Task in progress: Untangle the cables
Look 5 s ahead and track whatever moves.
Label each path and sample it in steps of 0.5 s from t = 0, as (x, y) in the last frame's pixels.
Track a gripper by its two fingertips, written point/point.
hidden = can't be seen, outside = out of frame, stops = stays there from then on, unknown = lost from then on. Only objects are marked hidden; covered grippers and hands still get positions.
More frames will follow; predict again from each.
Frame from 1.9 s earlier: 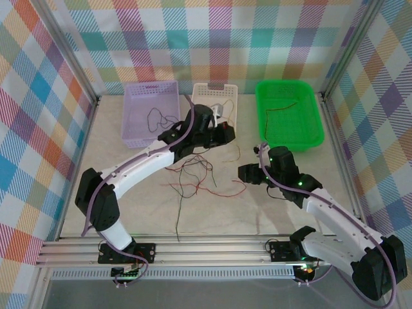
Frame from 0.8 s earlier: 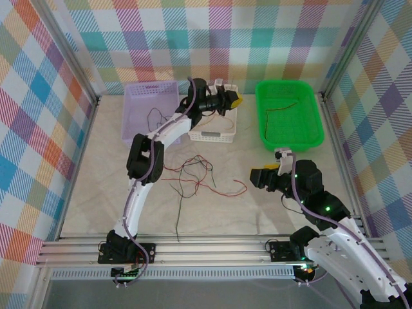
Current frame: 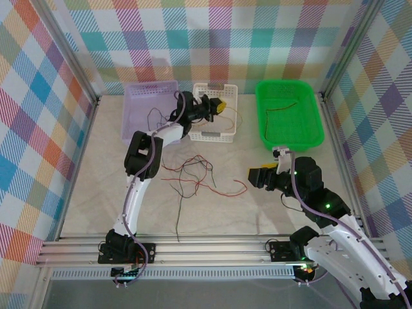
yellow cable: (225, 116) (215, 116) (210, 116) (207, 116) stops
red cable: (192, 169) (192, 169) (192, 169) (192, 169) (192, 169) (192, 169) (192, 169) (192, 169) (192, 171) (199, 151) (217, 132)
red cable: (210, 187) (210, 187) (210, 187) (210, 187) (210, 187) (210, 187) (210, 187) (210, 187) (210, 187) (227, 180) (243, 174)
black cable: (191, 188) (191, 188) (191, 188) (191, 188) (191, 188) (191, 188) (191, 188) (191, 188) (191, 189) (196, 194) (195, 196)
black cable: (191, 176) (191, 176) (191, 176) (191, 176) (191, 176) (191, 176) (191, 176) (191, 176) (191, 177) (197, 170) (201, 169)
robot's left gripper: (225, 103)/(225, 103) (214, 99)/(214, 99) (212, 109)/(212, 109) (214, 108)/(216, 103) (212, 103)/(217, 93) (170, 100)/(191, 90) (131, 146)/(156, 138) (128, 149)/(153, 141) (128, 149)/(153, 141) (129, 149)/(153, 141) (148, 150)/(170, 143)
robot's right gripper: (248, 169)/(260, 166) (245, 169)/(257, 167) (243, 169)/(255, 167) (242, 170)/(254, 167) (241, 171)/(253, 169) (209, 196)/(222, 190) (193, 179)/(207, 175) (202, 170)/(214, 167) (205, 171)/(206, 170) (214, 148)/(214, 148) (237, 129)/(237, 129)

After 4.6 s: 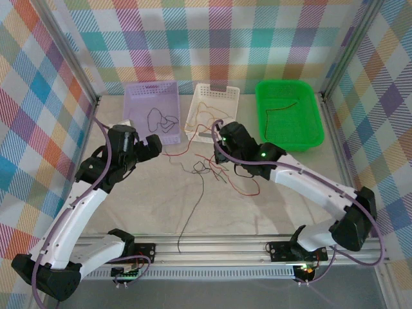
red cable: (201, 145) (221, 128) (219, 121) (225, 116) (277, 103) (284, 110) (287, 119) (288, 122) stops
red cable: (232, 178) (245, 173) (235, 182) (228, 189) stops
black cable: (199, 168) (202, 169) (213, 173) (214, 197) stops
robot's left gripper: (130, 149)/(154, 141) (155, 150)/(176, 143) (193, 158)/(209, 154) (206, 162)/(222, 162) (185, 152)/(207, 153) (155, 156)/(181, 161) (155, 161)/(180, 167) (155, 161)/(180, 166) (158, 170)/(182, 171) (164, 197)/(184, 196) (171, 196)/(186, 196)
robot's right gripper: (218, 145)/(218, 145) (239, 127)/(239, 127) (241, 120)/(241, 120) (242, 120)/(242, 120) (294, 109)/(294, 109) (296, 112)/(296, 112) (298, 121)/(299, 121) (294, 109)/(304, 115) (233, 168)/(246, 169) (218, 201)/(229, 199) (215, 202)/(226, 201)

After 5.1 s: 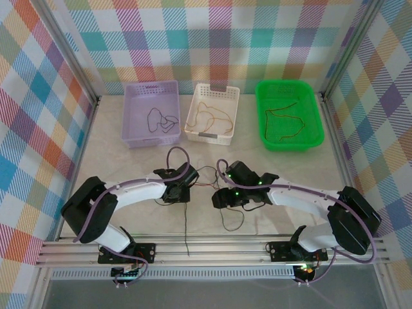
black cable: (196, 197) (191, 186) (184, 163) (173, 141) (160, 122) (147, 103) (149, 108) (148, 107) (146, 109) stops
robot's left gripper: (174, 196)/(184, 196) (182, 185)/(182, 185) (175, 157)/(175, 157) (165, 126)/(165, 126) (130, 95)/(130, 95) (129, 84)/(129, 84) (135, 92)/(135, 92) (143, 108)/(145, 107) (139, 107)/(152, 100) (132, 117)/(148, 105) (121, 146)/(141, 134)
robot's right gripper: (214, 203)/(225, 201) (216, 201)/(227, 200) (214, 196)/(225, 194) (208, 190)/(218, 189) (214, 186)/(223, 184) (216, 192)/(226, 189) (214, 196)/(223, 193) (216, 199)/(226, 196) (218, 201)/(228, 199) (217, 209)/(228, 206) (220, 209)/(225, 207)

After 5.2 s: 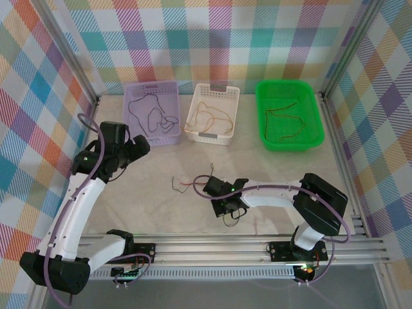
black cable: (211, 195) (201, 180) (194, 168) (192, 168) (189, 162) (186, 155) (169, 121) (159, 97) (147, 84) (141, 81) (152, 100)
robot's left gripper: (122, 156)/(143, 145) (138, 159)/(157, 149) (173, 167)/(181, 161) (189, 169)/(198, 172) (196, 166)/(198, 166) (186, 147)/(186, 147) (158, 89)/(158, 89) (142, 53)/(142, 53) (121, 24)/(121, 24) (114, 24)/(114, 24) (148, 73)/(148, 73)
robot's right gripper: (222, 207)/(222, 207) (195, 155)/(195, 155) (186, 137)/(186, 137) (181, 142)/(181, 142) (179, 147)/(179, 147) (219, 137)/(226, 137) (239, 153)/(253, 152) (231, 169)/(244, 167) (225, 175)/(237, 171) (222, 184)/(233, 179) (215, 190)/(227, 185)

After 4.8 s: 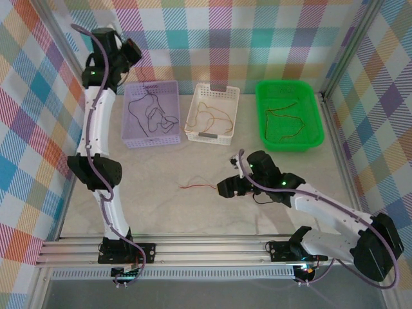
red cable: (226, 189) (226, 189) (226, 189) (226, 189) (226, 188) (227, 188) (226, 191) (230, 186) (245, 161) (265, 130) (282, 105)
black cable: (147, 92) (159, 113) (159, 120) stops
robot's left gripper: (136, 49)/(136, 49) (152, 90)/(152, 90) (155, 112)/(157, 111) (149, 114)/(161, 107) (121, 123)/(141, 108) (115, 161)/(136, 146) (110, 161)/(131, 146) (110, 163)/(131, 148) (109, 172)/(131, 157) stops
robot's right gripper: (217, 188)/(228, 183) (209, 192)/(221, 185) (205, 188)/(217, 179) (206, 188)/(218, 179) (206, 189)/(216, 180) (210, 187)/(214, 184) (212, 186)/(212, 186) (212, 177)/(212, 177) (228, 154)/(228, 154) (261, 110)/(261, 110) (281, 86)/(281, 86)

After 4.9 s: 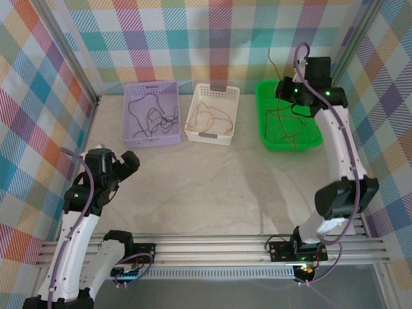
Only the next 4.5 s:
red cable: (282, 104) (283, 106) (281, 114) (279, 120) stops
robot's right gripper: (279, 88)/(279, 88) (281, 87)/(281, 87) (279, 105)/(279, 105) (277, 114)/(279, 115) (279, 92)/(292, 100) (286, 107)/(306, 117) (286, 154)/(308, 161) (287, 149)/(308, 156) (286, 146)/(307, 152) (277, 148)/(298, 150)

